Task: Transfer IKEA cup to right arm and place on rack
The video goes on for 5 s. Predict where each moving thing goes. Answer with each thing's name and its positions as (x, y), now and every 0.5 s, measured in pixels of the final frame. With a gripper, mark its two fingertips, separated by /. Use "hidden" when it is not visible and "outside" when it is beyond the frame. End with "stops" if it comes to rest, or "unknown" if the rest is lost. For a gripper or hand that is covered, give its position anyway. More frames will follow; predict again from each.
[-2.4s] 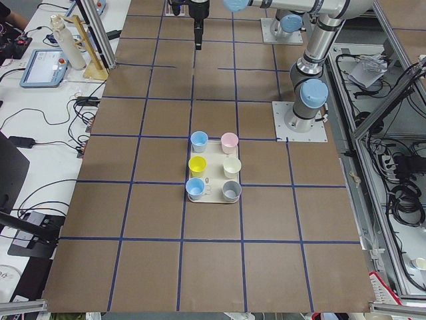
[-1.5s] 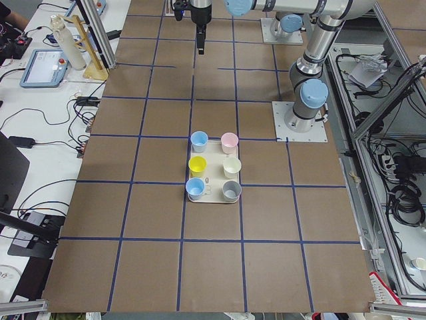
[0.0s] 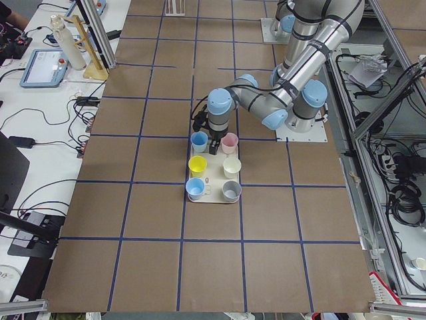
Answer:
pink cup: (229, 143) (229, 143) (229, 143) (229, 142) (229, 141) (228, 134) (225, 109) hidden hidden hidden hidden
robot's left gripper: (215, 153)/(221, 137) (219, 156)/(225, 140) (222, 158)/(229, 141) (223, 156)/(228, 144) (227, 149)/(227, 148) (227, 146)/(227, 146) (222, 119)/(222, 118) (217, 75)/(217, 75) (213, 39)/(213, 38) (213, 9)/(214, 8) outside

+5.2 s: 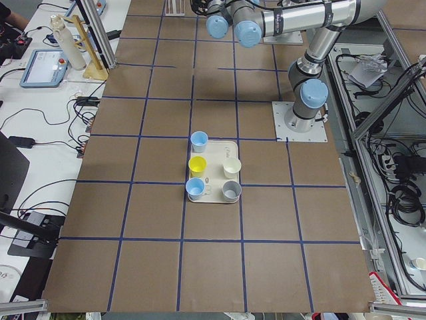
robot's left gripper: outside outside outside outside outside outside outside outside outside (210, 7)/outside (204, 36)/(206, 15)

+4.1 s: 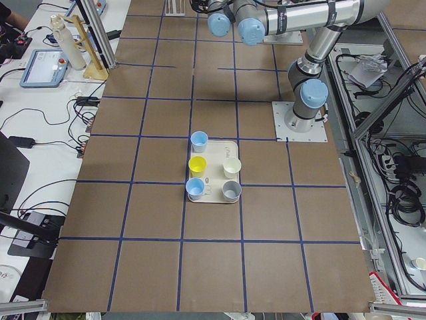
robot's left gripper: outside (209, 10)/outside (204, 40)/(206, 20) (199, 52)/(203, 38) (199, 46)/(201, 34) (197, 51)/(198, 38) (200, 53)/(201, 39) stops

